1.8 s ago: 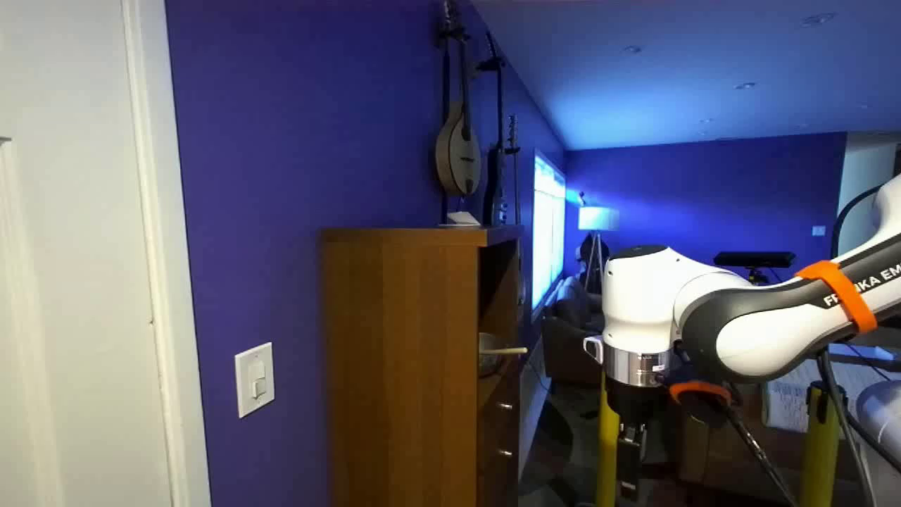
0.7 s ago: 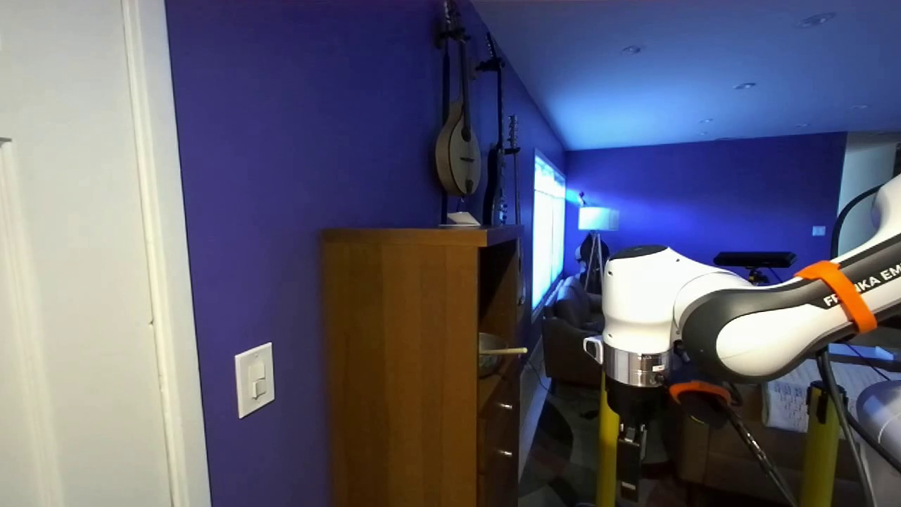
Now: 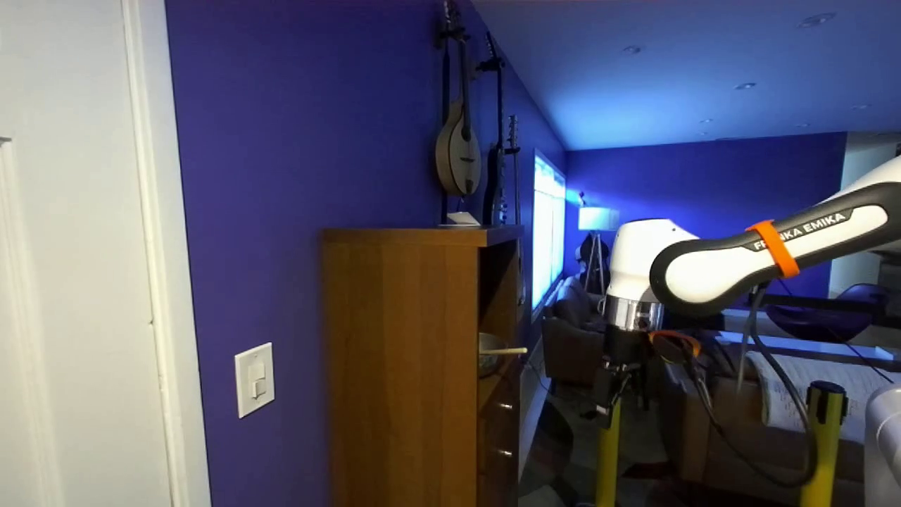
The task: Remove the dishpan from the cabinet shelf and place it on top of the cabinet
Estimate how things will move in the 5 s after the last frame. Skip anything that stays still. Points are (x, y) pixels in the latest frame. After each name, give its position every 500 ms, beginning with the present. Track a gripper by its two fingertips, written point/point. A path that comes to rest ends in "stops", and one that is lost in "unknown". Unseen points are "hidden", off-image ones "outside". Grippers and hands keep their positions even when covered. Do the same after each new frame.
gripper: (628, 414)/(604, 427) (603, 356)/(571, 351) (596, 347)/(564, 340) (585, 338)/(553, 328) (560, 340)/(529, 326) (540, 346)/(511, 329) (527, 354)/(500, 337) (519, 361)/(497, 347) (507, 361)/(496, 353) (503, 362)/(501, 360) (511, 357)/(509, 355)

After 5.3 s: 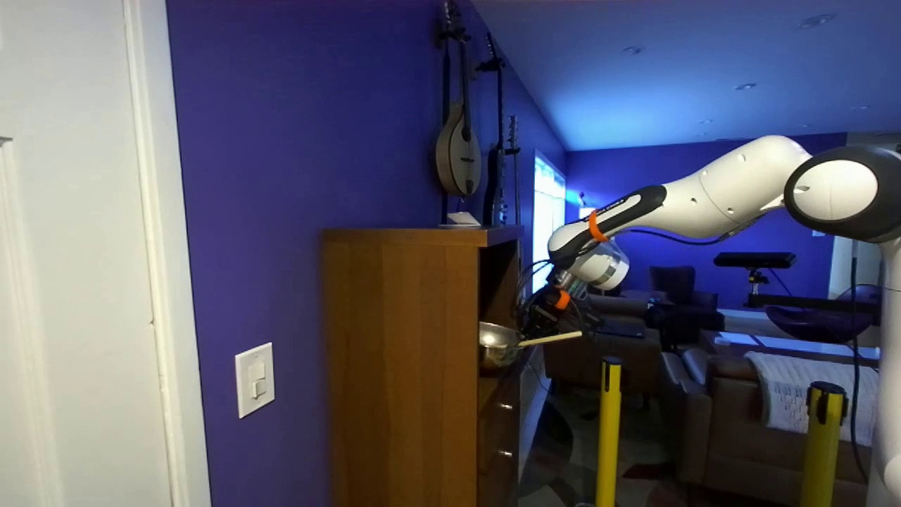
metal bowl with wooden spoon: (490, 346) (523, 342) (559, 321) (563, 272) (550, 217) (541, 201) (536, 201) (527, 197) (507, 192) (490, 192) (476, 192)
gripper: (522, 351)/(520, 349) (561, 341)/(558, 340) (597, 315)/(594, 314) (609, 269)/(606, 268) (596, 218)/(592, 216) (578, 205)/(574, 204) (579, 206)/(575, 205) (568, 198)/(565, 197) (547, 194)/(544, 193) (525, 195)/(522, 193) (509, 196)/(507, 195)

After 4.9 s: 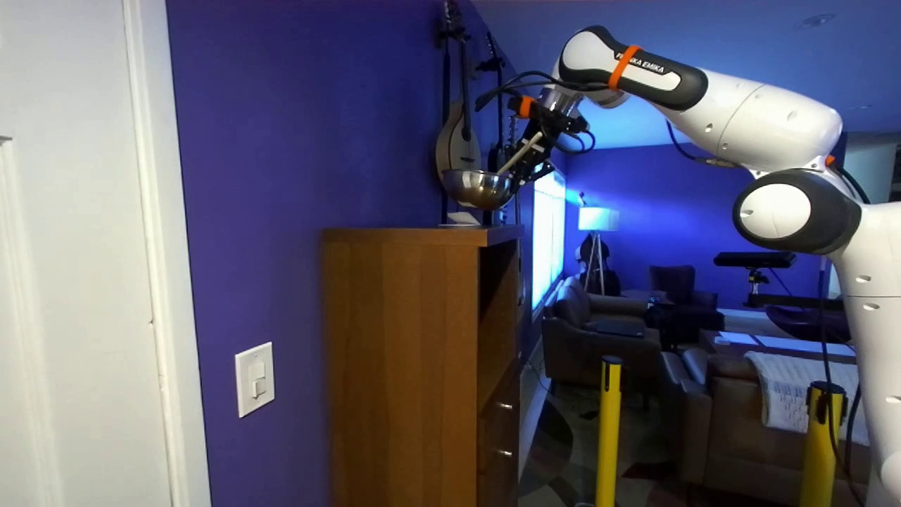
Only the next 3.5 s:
metal bowl with wooden spoon: (480, 189) (467, 199) (466, 207) stops
gripper: (513, 194)/(510, 192) (501, 203)/(499, 202) (498, 208)/(496, 207) (503, 207)/(491, 201) (514, 201)/(487, 188) (537, 171)/(506, 153) (596, 155)/(559, 138) (645, 168)/(607, 161)

